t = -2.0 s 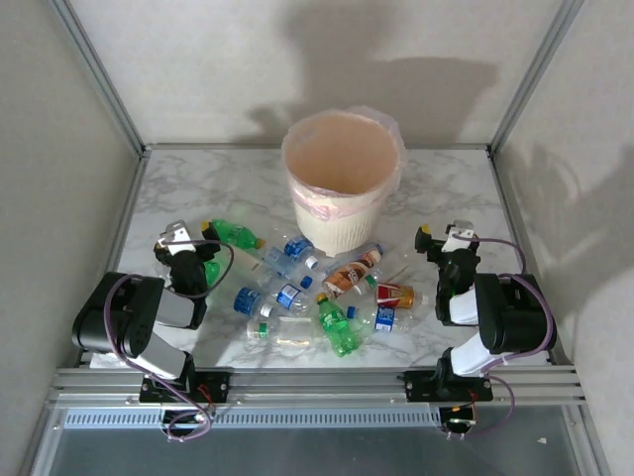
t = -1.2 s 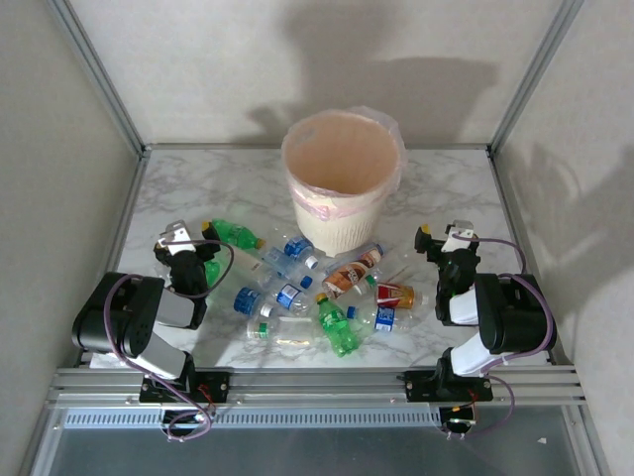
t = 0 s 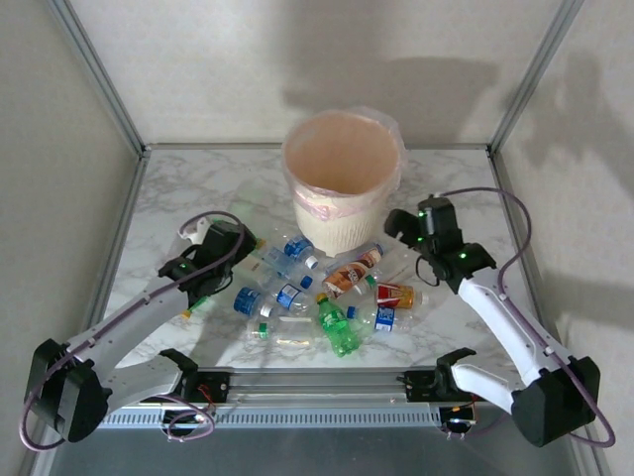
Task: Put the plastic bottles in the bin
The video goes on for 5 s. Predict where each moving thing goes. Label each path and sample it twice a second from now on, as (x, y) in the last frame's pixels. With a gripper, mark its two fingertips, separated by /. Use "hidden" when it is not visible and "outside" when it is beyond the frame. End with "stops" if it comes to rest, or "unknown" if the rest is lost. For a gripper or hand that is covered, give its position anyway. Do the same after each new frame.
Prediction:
clear unlabelled bottle: (245, 264) (244, 263) (243, 263) (243, 263) (243, 262) (243, 259) (248, 209) (256, 149) (313, 95) (345, 115) hidden
green bottle with yellow cap: (235, 234) (235, 232) (236, 230) (236, 230) (236, 230) (236, 228) (240, 226) (245, 223) stops
robot's left gripper: (209, 252)/(234, 227) (230, 254)/(250, 228) (235, 261)/(254, 236) (238, 263)/(258, 238) (240, 264)/(260, 239) (241, 266)/(256, 246) (235, 249)/(249, 231) (243, 176)/(261, 163) (294, 119)/(314, 110) (327, 137)/(348, 131) (321, 143)/(352, 136)
robot's right gripper: (398, 217)/(428, 231) (377, 224)/(410, 232) (374, 225)/(408, 232) (373, 223)/(408, 230) (373, 222)/(407, 229) (373, 221)/(407, 228) (374, 220)/(409, 227) (376, 204)/(410, 214) (379, 196)/(414, 208) (386, 201)/(420, 213) (386, 201)/(420, 213)

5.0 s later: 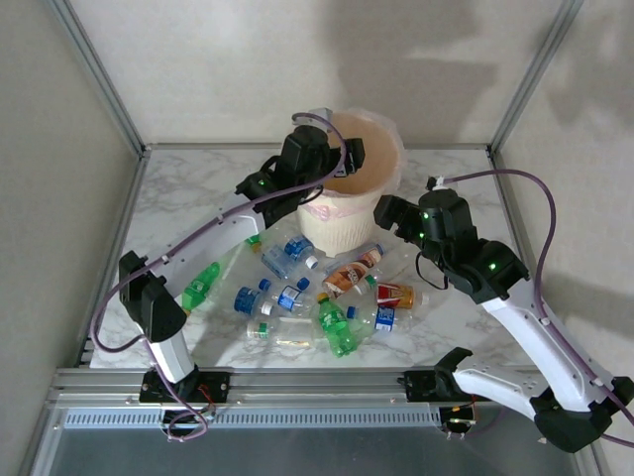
brown-label coffee bottle: (351, 274) (351, 274) (351, 274) (351, 274) (351, 274) (351, 274) (351, 274) (351, 274) (352, 273) (356, 270) (404, 221)
robot's left gripper: (321, 143)/(352, 136) (288, 146)/(317, 138) (228, 212)/(251, 199) (233, 237)/(254, 222) (234, 245)/(254, 230) (223, 241)/(242, 223) (222, 241)/(240, 223) stops
robot's right gripper: (386, 201)/(420, 213) (385, 214)/(420, 228) (398, 243)/(429, 260) (389, 246)/(413, 263) (344, 265)/(369, 283) (333, 268)/(356, 288) (329, 269)/(350, 289) (328, 271)/(346, 289) (329, 272)/(344, 286) (334, 272)/(350, 285) (380, 242)/(396, 256)

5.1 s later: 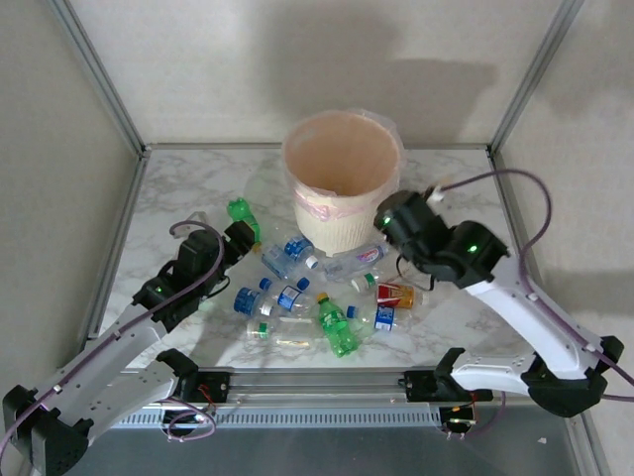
brown-label coffee bottle: (416, 208) (381, 138) (346, 184) hidden hidden hidden hidden hidden hidden hidden hidden
green bottle with yellow cap: (245, 223) (245, 223) (245, 223) (245, 223) (245, 223) (247, 221) (244, 211) (234, 183) (246, 190) (252, 196) (267, 178)
robot's left gripper: (218, 241)/(236, 221) (208, 241)/(226, 219) (209, 236)/(233, 210) (225, 209)/(250, 187) (231, 212)/(255, 193) (235, 218)/(252, 207) (231, 207)/(246, 196) (215, 166)/(226, 148) (242, 190)/(250, 172) (246, 192)/(253, 175) (242, 194)/(255, 167)
robot's right gripper: (388, 214)/(406, 228) (350, 146)/(372, 153) (341, 143)/(376, 150) (328, 197)/(364, 195) (329, 211)/(361, 211) (313, 220)/(344, 218) (303, 225)/(333, 222) (270, 225)/(297, 220) (257, 230)/(280, 226) (258, 232)/(269, 229) (258, 231)/(267, 229)

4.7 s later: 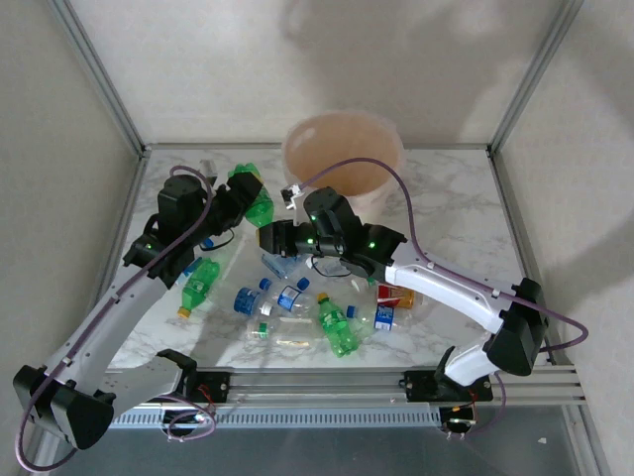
green bottle with yellow cap: (254, 198) (276, 164) (304, 133) (342, 133) (324, 184) hidden hidden hidden hidden (326, 186) hidden
water bottle with red flower label: (188, 266) (188, 266) (188, 266) (188, 266) (188, 266) (188, 266) (188, 265) (187, 261) (184, 257) (184, 244) (215, 219)
robot's left gripper: (246, 192)/(253, 175) (228, 185)/(244, 157) (165, 211)/(187, 179) (152, 264)/(171, 231) (158, 283)/(174, 249) (161, 285)/(176, 251) (168, 281)/(179, 248) (160, 256)/(170, 223) (160, 259)/(174, 236) (159, 238)/(168, 222) (183, 213)/(192, 196)
robot's right gripper: (258, 232)/(267, 230) (260, 222)/(270, 220) (307, 166)/(317, 167) (339, 156)/(350, 157) (333, 156)/(360, 160) (321, 178)/(347, 178) (314, 183)/(341, 183) (308, 187)/(335, 187) (307, 187)/(333, 187) (305, 190)/(328, 190) (275, 209)/(299, 206)

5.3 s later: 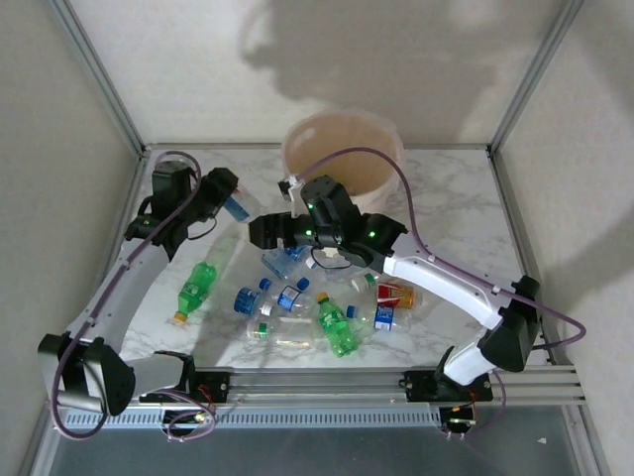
water bottle with red flower label: (238, 204) (246, 201) (252, 202) (258, 204) (280, 176) (307, 141) (328, 113) hidden hidden hidden hidden
robot's left gripper: (219, 190)/(227, 173) (228, 185)/(236, 170) (234, 186)/(241, 171) (245, 187)/(250, 172) (245, 191)/(250, 172) (188, 180)/(204, 150) (160, 254)/(189, 226) (169, 270)/(198, 245) (173, 273)/(201, 248) (180, 271)/(210, 252) (180, 276)/(213, 261)
robot's right gripper: (250, 227)/(274, 222) (255, 228)/(281, 223) (267, 225)/(294, 219) (270, 230)/(287, 226) (271, 232)/(281, 229) (280, 205)/(291, 203) (339, 145)/(349, 147) (341, 161)/(368, 164) (352, 170)/(379, 174) (350, 175)/(377, 180) (346, 174)/(373, 179)

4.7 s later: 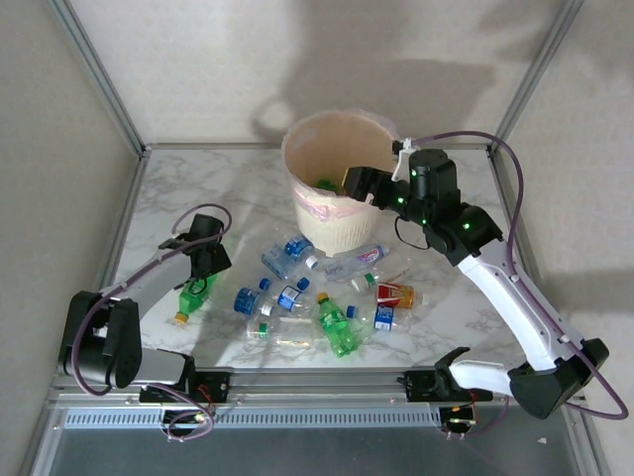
green bottle with yellow cap: (197, 291) (190, 294) (189, 293) (190, 291) (195, 274) (214, 233) (238, 210) (241, 206) (255, 169) (298, 137) (327, 163)
robot's left gripper: (179, 271)/(211, 254) (172, 278)/(203, 263) (162, 286)/(189, 264) (169, 286)/(186, 270) (166, 271)/(182, 255) (200, 210)/(209, 191) (225, 193)/(227, 173) (229, 191)/(230, 171) (218, 180)/(225, 147) (186, 195)/(204, 168) (207, 230)/(227, 208)
robot's right gripper: (349, 173)/(377, 178) (346, 176)/(372, 182) (345, 177)/(372, 182) (345, 177)/(370, 182) (319, 194)/(343, 194) (262, 241)/(288, 233) (246, 246)/(268, 237) (251, 243)/(260, 240) (255, 228)/(264, 225) (316, 146)/(327, 148) (326, 161)/(347, 164)

